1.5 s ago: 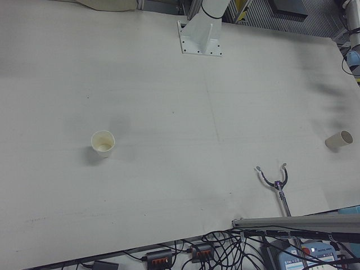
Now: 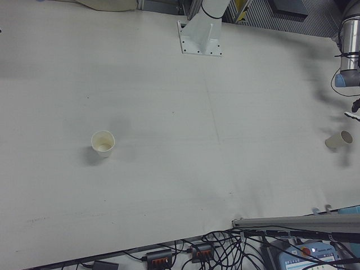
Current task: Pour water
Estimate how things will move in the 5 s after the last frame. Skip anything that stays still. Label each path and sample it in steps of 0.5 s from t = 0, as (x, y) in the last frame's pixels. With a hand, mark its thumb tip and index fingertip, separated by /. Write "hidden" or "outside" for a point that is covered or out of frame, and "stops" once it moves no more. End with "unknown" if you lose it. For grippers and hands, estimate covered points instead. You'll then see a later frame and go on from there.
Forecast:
right robot hand: (345, 113)/(359, 150) (343, 117)/(359, 154) (340, 118)/(359, 155) (337, 118)/(358, 157) (335, 120)/(357, 159) (334, 123)/(356, 161) (332, 124)/(355, 162) (332, 124)/(353, 159) (330, 124)/(349, 158) (329, 124)/(344, 156) (329, 125)/(339, 152)

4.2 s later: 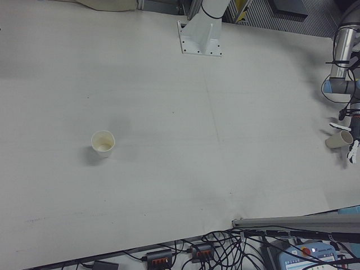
left robot hand: outside outside outside outside outside outside outside outside outside (28, 108)/(3, 155) (53, 113)/(33, 159)
right robot hand: (330, 124)/(348, 157) (329, 124)/(341, 155) (329, 125)/(338, 149) (330, 129)/(337, 147) (331, 133)/(337, 146) (331, 134)/(337, 146) (332, 133)/(338, 146) stops

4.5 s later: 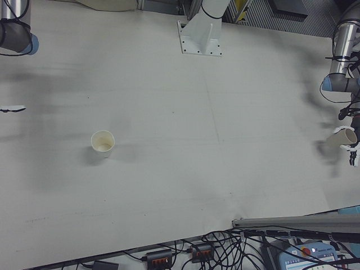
left robot hand: (25, 108)/(0, 155) (51, 113)/(30, 158) (77, 118)/(60, 162) (102, 123)/(90, 166) (108, 125)/(98, 166) (110, 126)/(99, 167) (113, 128)/(102, 169) (118, 130)/(108, 168) (122, 131)/(115, 164) (121, 132)/(115, 160) (119, 134)/(113, 157)

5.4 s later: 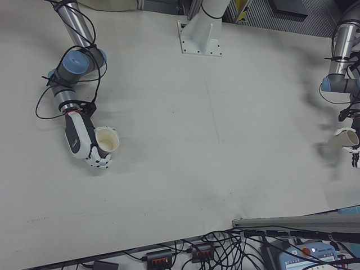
stack of white paper cups: (107, 142) (99, 134) (92, 125) (89, 114) (102, 107) (139, 112) (163, 110) (188, 109) (180, 103) (119, 97) (43, 90)
beige paper cup: (343, 140) (334, 140) (325, 141) (282, 129) (236, 116) (214, 114) (213, 117) (211, 120) (211, 120) (231, 124) (256, 130)
left robot hand: (117, 134)/(111, 155) (111, 125)/(104, 149) (105, 115)/(98, 142) (103, 104)/(95, 132) (114, 96)/(109, 128) (144, 96)/(150, 137) (170, 96)/(177, 133) (196, 97)/(204, 130) (188, 90)/(197, 123) (132, 85)/(132, 119) (63, 83)/(51, 116)
right robot hand: (335, 134)/(342, 147) (326, 134)/(333, 149) (316, 135)/(323, 150) (275, 121)/(278, 136) (230, 108)/(228, 123) (209, 106)/(206, 121) (207, 108)/(204, 125) (206, 110)/(202, 128) (207, 111)/(202, 128) (225, 115)/(223, 132) (248, 120)/(250, 138)

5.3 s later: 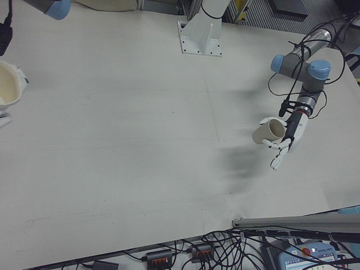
beige paper cup: (269, 132) (289, 137) (309, 142) (312, 144) (313, 145) stops
right robot hand: (260, 123)/(263, 141) (280, 129)/(285, 146) (300, 135)/(306, 151) (303, 137)/(308, 152) (304, 139)/(309, 153) (305, 141)/(310, 154) (310, 137)/(321, 159) (315, 134)/(333, 164) (328, 131)/(346, 168) (353, 129)/(359, 168) outside

